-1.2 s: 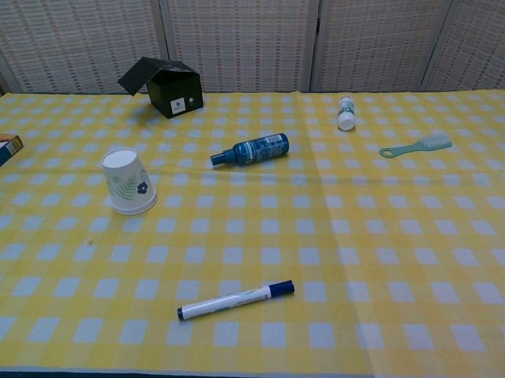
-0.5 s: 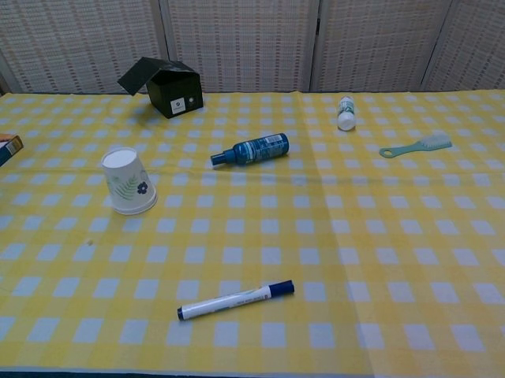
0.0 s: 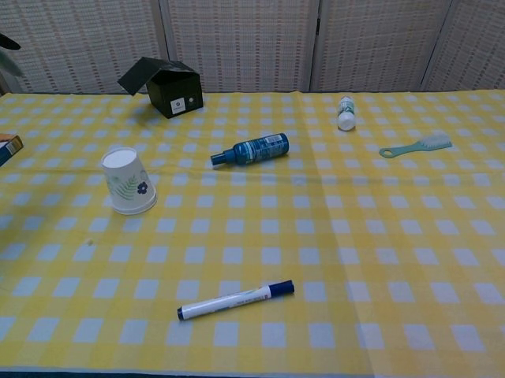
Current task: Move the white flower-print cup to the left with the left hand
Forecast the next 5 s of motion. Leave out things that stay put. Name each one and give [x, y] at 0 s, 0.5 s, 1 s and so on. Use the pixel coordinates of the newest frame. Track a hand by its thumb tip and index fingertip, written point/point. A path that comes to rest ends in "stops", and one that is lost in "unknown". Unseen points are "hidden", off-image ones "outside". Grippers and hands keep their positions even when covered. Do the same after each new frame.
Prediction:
white flower-print paper cup: [129, 180] [129, 180] [129, 180] [129, 180] [129, 180] [128, 180] [128, 180] [125, 173] [110, 152] [77, 124] [43, 118]
five-fingered robot hand: [0, 122]/[21, 76] [47, 147]/[95, 106] [91, 173]/[139, 139] [96, 176]/[141, 145] [96, 176]/[137, 150] [100, 174]/[137, 151] [105, 172]/[134, 152] [102, 164]/[132, 143] [86, 142]/[118, 122] [51, 114]/[86, 92] [16, 109]/[49, 85]

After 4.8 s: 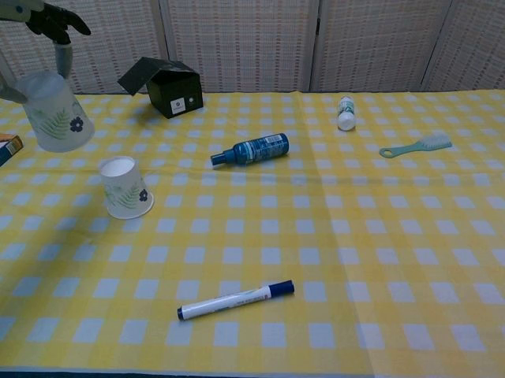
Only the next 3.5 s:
white flower-print paper cup: [54, 111] [26, 128] [27, 163] [43, 181] [48, 184] stops
five-fingered robot hand: [26, 100]/[63, 78] [0, 122]/[28, 95] [0, 157]/[28, 132] [16, 173]/[44, 151] [24, 176]/[52, 154] [13, 167]/[63, 125] outside outside

